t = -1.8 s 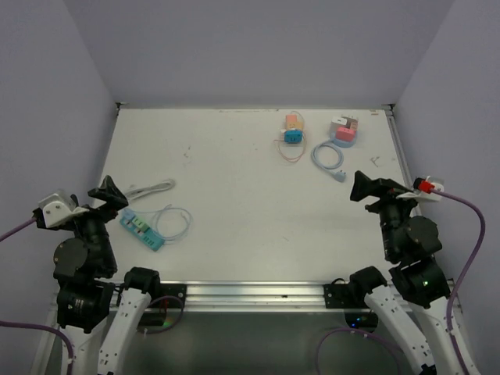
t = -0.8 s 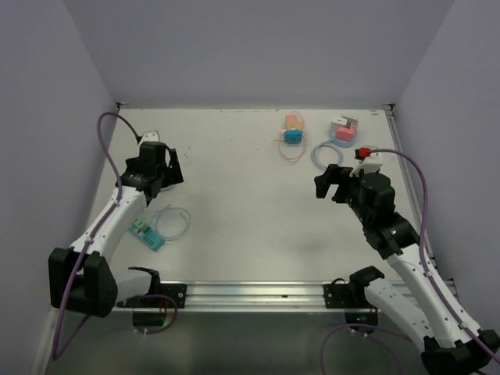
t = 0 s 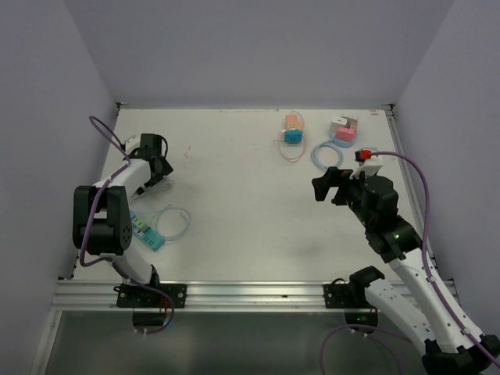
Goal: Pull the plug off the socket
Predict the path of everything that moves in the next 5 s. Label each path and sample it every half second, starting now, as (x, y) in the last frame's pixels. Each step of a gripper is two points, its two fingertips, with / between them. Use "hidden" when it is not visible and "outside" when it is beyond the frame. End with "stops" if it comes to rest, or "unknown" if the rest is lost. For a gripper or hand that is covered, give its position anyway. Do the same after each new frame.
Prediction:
teal power strip: (142, 230) (138, 225) hidden (227, 177) (232, 180) hidden (234, 182) stops
green plug: (141, 225) (137, 219) hidden (227, 173) hidden hidden hidden hidden hidden hidden hidden
light blue plug: (128, 215) hidden hidden hidden hidden hidden (249, 177) stops
bundled white cord: (148, 190) (156, 181) (217, 181) (273, 200) (284, 208) stops
robot's left gripper: (142, 189)/(162, 175) (156, 181)/(160, 179) (217, 179)/(221, 178) (274, 198)/(278, 199) (272, 188)/(293, 195) (237, 188)/(256, 191) (225, 185)/(243, 186) (222, 177)/(240, 177) (223, 176)/(239, 176) (222, 172)/(238, 171) (227, 173)/(238, 173)
robot's right gripper: (313, 180)/(340, 178) (313, 180)/(339, 179) (313, 180)/(339, 179) (313, 180)/(339, 179) (312, 180)/(338, 178) (292, 183)/(316, 179) (267, 164)/(286, 165) (254, 171)/(265, 172) (251, 170)/(260, 171) (252, 175)/(258, 175) (252, 174)/(257, 175)

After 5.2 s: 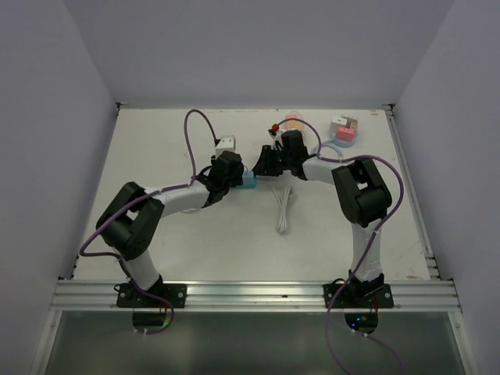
light blue plug: (248, 177) (248, 179) (245, 182) (245, 188) (245, 191) (245, 194) (247, 192) (251, 188) (251, 187) (251, 187) hidden
bundled white cord: (284, 209) (285, 209) (285, 210) (290, 219) (291, 223) stops
robot's left gripper: (227, 173)/(238, 173) (226, 174)/(237, 173) (224, 176)/(234, 177) (227, 179)/(237, 182) (227, 181)/(237, 184) (226, 182)/(236, 185) (226, 171)/(236, 175) (214, 192)/(225, 193) (203, 193)/(214, 193) (201, 194)/(225, 195) (236, 182)/(258, 189)
robot's right gripper: (252, 173)/(256, 173) (252, 173)/(257, 173) (253, 176)/(260, 176) (245, 184)/(256, 183) (242, 187)/(249, 187) (243, 189)/(246, 189) (244, 190)/(248, 189) (259, 181)/(260, 181) (264, 180)/(264, 180) (265, 179)/(266, 179) (260, 179)/(266, 179)

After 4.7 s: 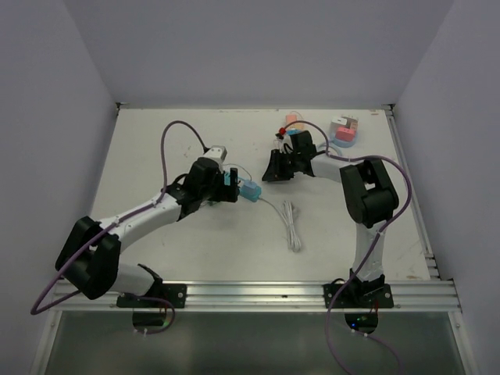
teal power strip: (240, 186) (240, 186) (240, 186) (238, 186) (234, 185) (231, 184) (232, 185) (233, 185) (233, 185) (233, 185) (214, 175)
light blue plug: (251, 187) hidden hidden hidden hidden hidden hidden hidden (218, 223) (222, 221) (225, 219)
bundled white cord: (291, 225) (291, 225) (291, 225) (291, 225) (288, 223) (285, 221) (285, 221) (285, 221) (285, 221) (286, 221) (267, 202)
robot's left gripper: (215, 188)/(239, 192) (240, 179)/(261, 186) (247, 182)/(257, 186) (243, 184)/(254, 188) (240, 180)/(251, 184) (238, 173)/(249, 176) (232, 178)/(243, 179) (213, 215)/(225, 215) (207, 219)/(228, 220) (201, 189)/(225, 190) (172, 167)/(197, 166)
robot's right gripper: (263, 179)/(267, 179) (260, 179)/(266, 179) (258, 180)/(265, 180) (255, 181)/(261, 181) (249, 182)/(256, 182) (245, 185)/(252, 184) (247, 184)/(255, 183) (254, 177)/(263, 176) (260, 189)/(275, 185) (278, 222)/(293, 218) (266, 209)/(269, 208)

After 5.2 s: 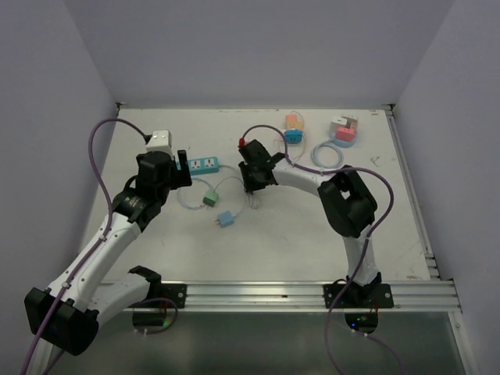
teal power strip: (197, 166) (167, 155) (160, 152) stops
bundled white cord: (250, 185) (221, 160) (214, 155) stops
salmon pink plug: (291, 120) (291, 120) (291, 120) (291, 120) (289, 121) (280, 131) (251, 173) (247, 191) (251, 192) (256, 192) (260, 192)
blue and beige cube socket: (293, 133) (293, 133) (293, 133) (293, 133) (292, 136) (286, 147) (264, 187) (261, 205) (263, 207) (265, 210) (265, 210)
robot's left gripper: (162, 171)/(186, 169) (154, 172)/(179, 169) (153, 172)/(178, 169) (153, 172)/(178, 169) (154, 173)/(179, 169) (158, 172)/(182, 170) (169, 173)/(192, 172) (186, 179)/(208, 178) (215, 182)/(235, 183) (232, 191)/(250, 192) (235, 195)/(253, 196)
robot's right gripper: (247, 189)/(249, 188) (207, 159)/(217, 156) (229, 142)/(246, 136) (288, 121)/(311, 122) (282, 130)/(302, 130) (280, 146)/(293, 144) (256, 187)/(267, 179) (257, 204)/(271, 195) (264, 203)/(281, 196) (270, 209)/(287, 206) (271, 212)/(288, 209)

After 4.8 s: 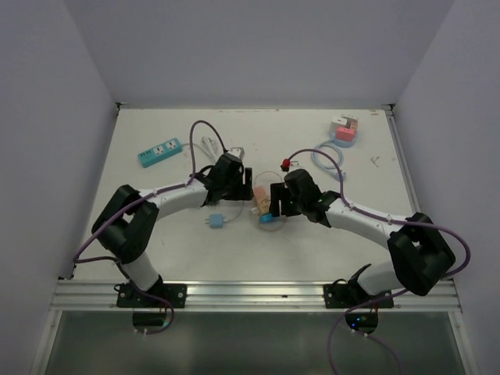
salmon pink plug: (259, 192) (262, 192) (264, 192) (265, 189) (262, 183) (261, 181) (263, 181) (264, 179) (263, 179) (262, 181) hidden
robot's left gripper: (234, 194)/(252, 195) (237, 196)/(256, 195) (242, 199)/(259, 203) (245, 209)/(261, 213) (240, 214)/(256, 218) (238, 208)/(256, 210) (248, 190)/(265, 190) (248, 186)/(264, 184) (246, 185)/(264, 182) (219, 182)/(240, 179) (203, 198)/(225, 195)
robot's right gripper: (270, 209)/(287, 206) (272, 214)/(288, 210) (266, 212)/(280, 209) (262, 208)/(274, 206) (267, 209)/(278, 208) (267, 208)/(278, 207) (269, 211)/(280, 209) (273, 213)/(285, 211) (272, 207)/(288, 204) (256, 191)/(278, 186) (257, 194)/(276, 190)

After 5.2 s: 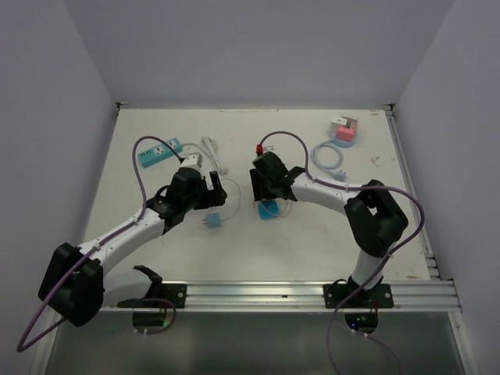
salmon pink plug: hidden hidden (257, 193) (254, 195) (252, 195) (251, 193) (250, 190) (244, 180) (226, 154) (231, 158) (232, 177)
blue and beige cube socket: (267, 204) (268, 207) (269, 216) (266, 216) (263, 215) (262, 214) (261, 211) (262, 213) (267, 224) (270, 222) (264, 209)
robot's left gripper: (203, 197)/(225, 194) (207, 198)/(229, 195) (227, 194)/(246, 190) (242, 196)/(256, 189) (248, 193)/(255, 189) (247, 190)/(251, 187) (245, 185)/(249, 182) (246, 181)/(249, 177) (220, 151)/(222, 147) (227, 157)/(231, 153) (219, 179)/(230, 174)
robot's right gripper: (259, 194)/(275, 190) (260, 197)/(275, 192) (260, 209)/(274, 202) (255, 207)/(268, 200) (253, 207)/(266, 201) (252, 207)/(265, 201) (252, 204)/(265, 198) (252, 201)/(266, 195) (261, 220)/(274, 213) (264, 215)/(277, 209) (256, 201)/(270, 195)

